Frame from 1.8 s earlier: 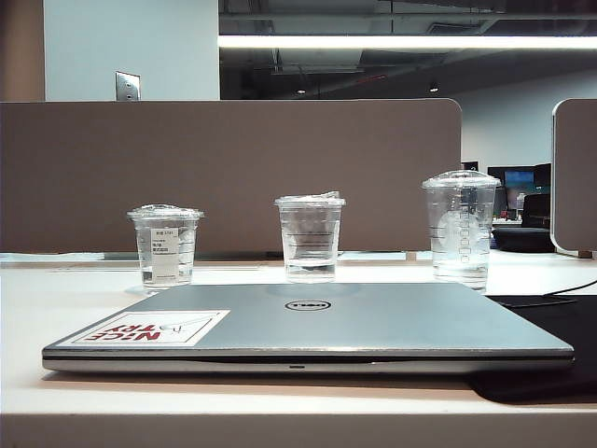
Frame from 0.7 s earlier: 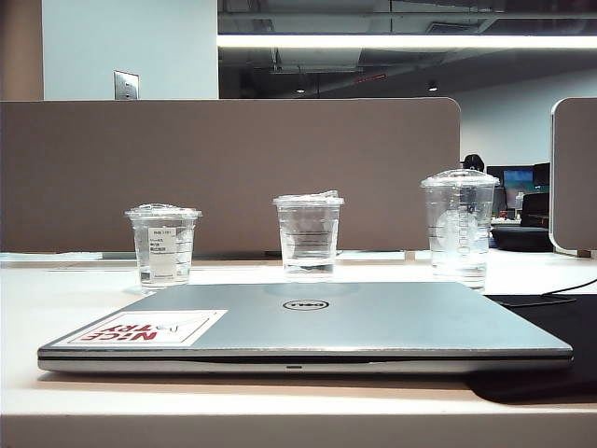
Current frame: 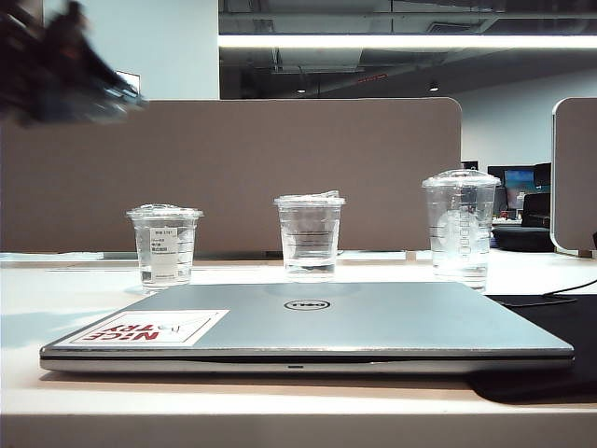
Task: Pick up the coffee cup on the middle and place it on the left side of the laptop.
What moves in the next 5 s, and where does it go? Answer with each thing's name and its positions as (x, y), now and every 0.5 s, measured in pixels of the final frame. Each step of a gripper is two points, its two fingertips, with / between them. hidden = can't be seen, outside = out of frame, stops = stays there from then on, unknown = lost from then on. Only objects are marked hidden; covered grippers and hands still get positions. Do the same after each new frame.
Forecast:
clear plastic cup with flat sip lid: (310, 237) (310, 237) (310, 237) (310, 237) (310, 237) (310, 237) (309, 237) (310, 231) (304, 189) (273, 137) (185, 117)
robot's left gripper: (122, 109)/(141, 98) (217, 197)/(254, 185) (263, 245)/(300, 242) (284, 248)/(323, 247) (296, 247)/(335, 247) (299, 249)/(337, 248) (303, 241)/(337, 240) (310, 240)/(335, 238) (307, 177)/(331, 170) (277, 141)/(301, 131) (192, 125)/(220, 115)

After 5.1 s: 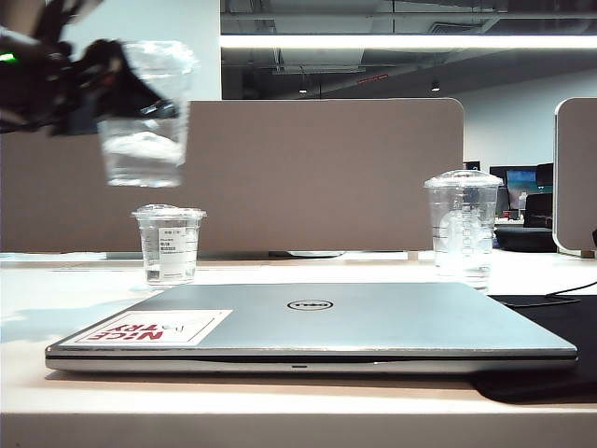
clear plastic cup with flat sip lid: (145, 114) (72, 174) (53, 225) (59, 252) (66, 256) (80, 260) stops
robot's left gripper: (146, 123)/(177, 113) (59, 186)/(100, 178) (49, 227)/(91, 221) (58, 248)/(99, 243) (56, 249)/(102, 247) (60, 240)/(106, 234) (31, 218)/(82, 213) (24, 200)/(75, 186) (23, 121)/(34, 117) outside outside

